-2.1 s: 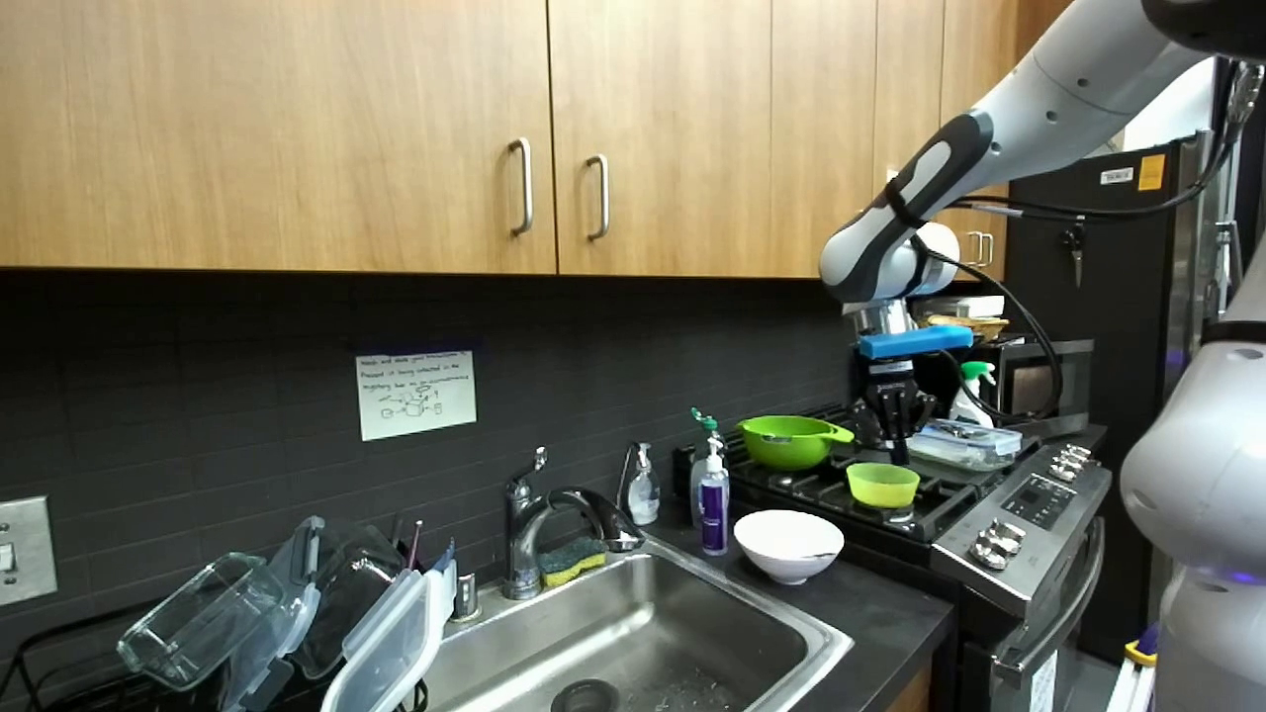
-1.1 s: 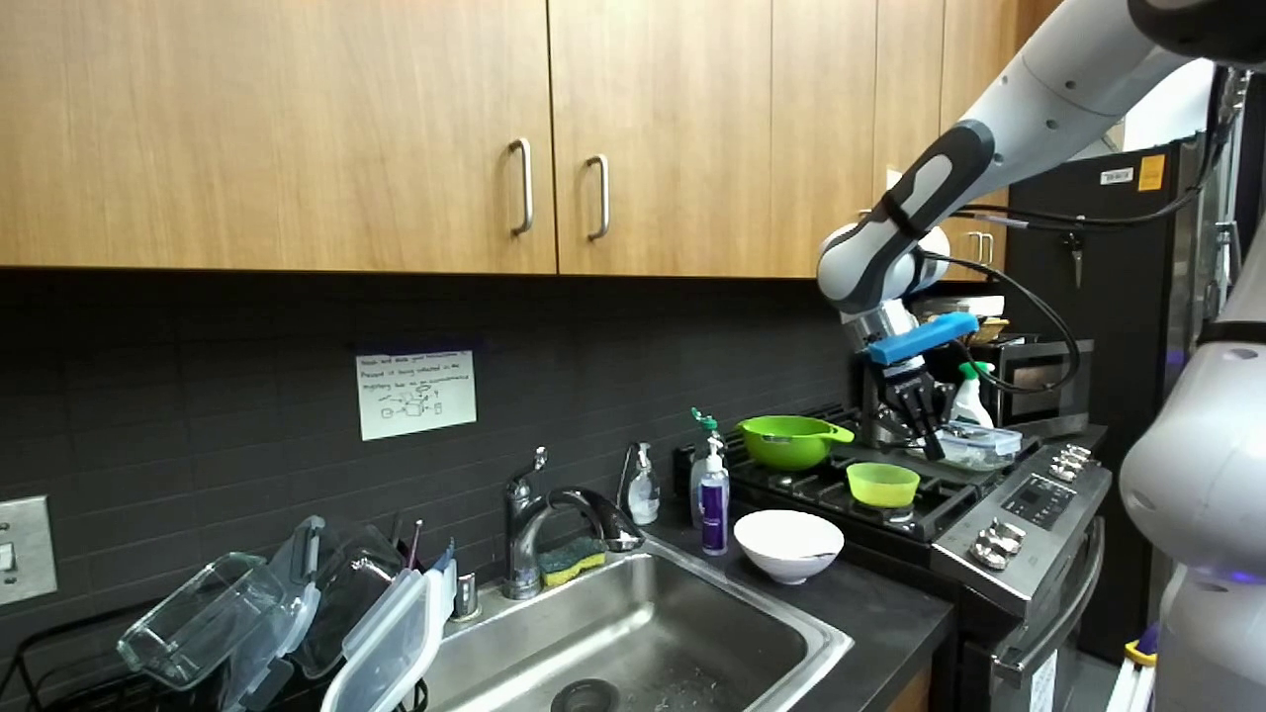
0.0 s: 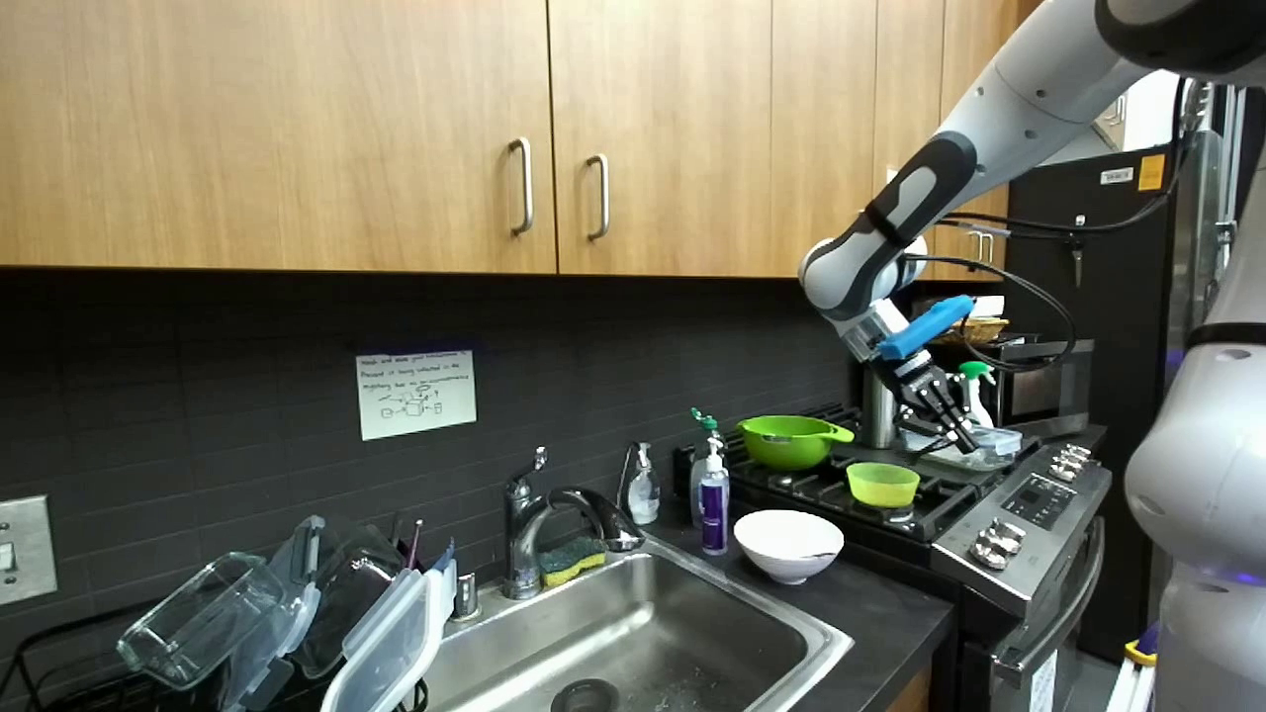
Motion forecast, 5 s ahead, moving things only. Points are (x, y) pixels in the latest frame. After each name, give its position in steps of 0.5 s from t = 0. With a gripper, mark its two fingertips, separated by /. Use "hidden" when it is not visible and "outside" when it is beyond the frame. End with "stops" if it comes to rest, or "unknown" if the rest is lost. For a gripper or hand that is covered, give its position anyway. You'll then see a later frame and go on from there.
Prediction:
black plastic fork: (934, 447) (933, 446) (932, 445) (928, 446) (919, 447) (909, 449) (903, 452) stops
gripper: (974, 448)/(972, 450) (978, 441)/(976, 443) (976, 437)/(975, 439) (972, 433)/(971, 435) (959, 430)/(958, 431) (951, 432)/(950, 433) (945, 431)/(944, 433) (940, 433)/(939, 434) stops

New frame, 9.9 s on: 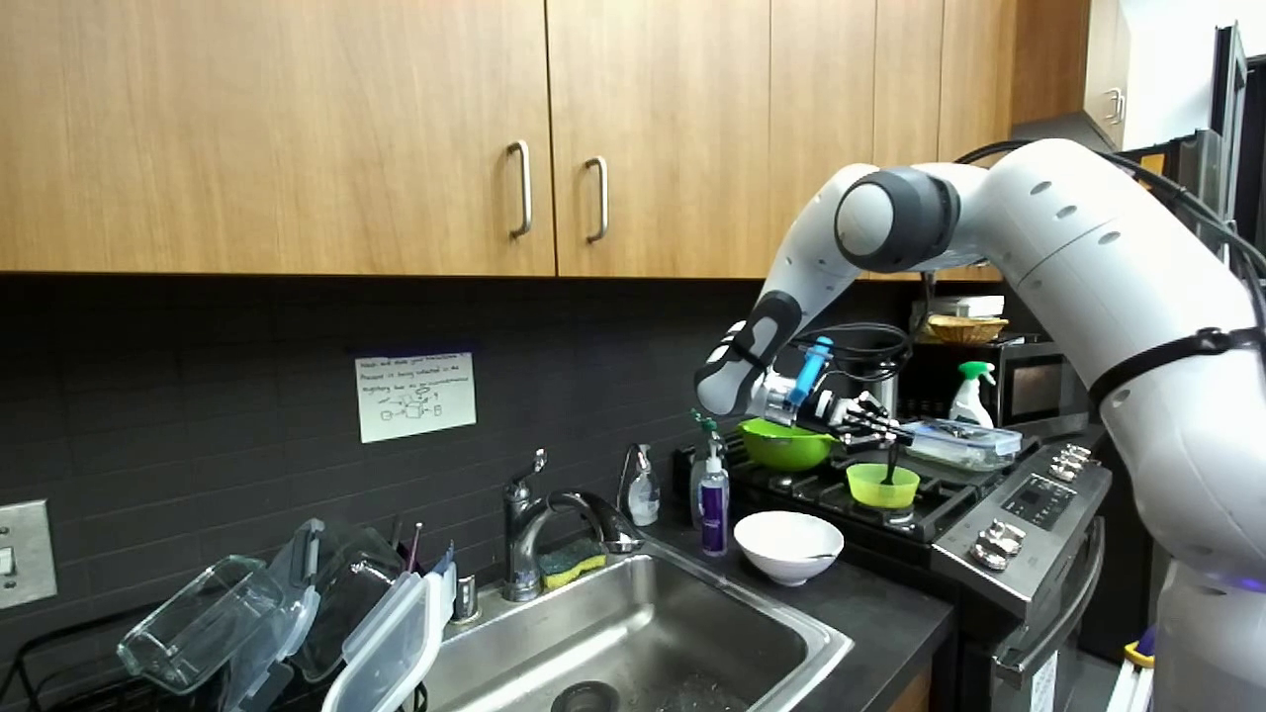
gripper: (915, 435)/(914, 437) (923, 433)/(922, 435) (925, 435)/(925, 437) (917, 439)/(917, 441) (915, 439)/(915, 441) (919, 442)/(919, 444) (930, 452)/(930, 454) stops

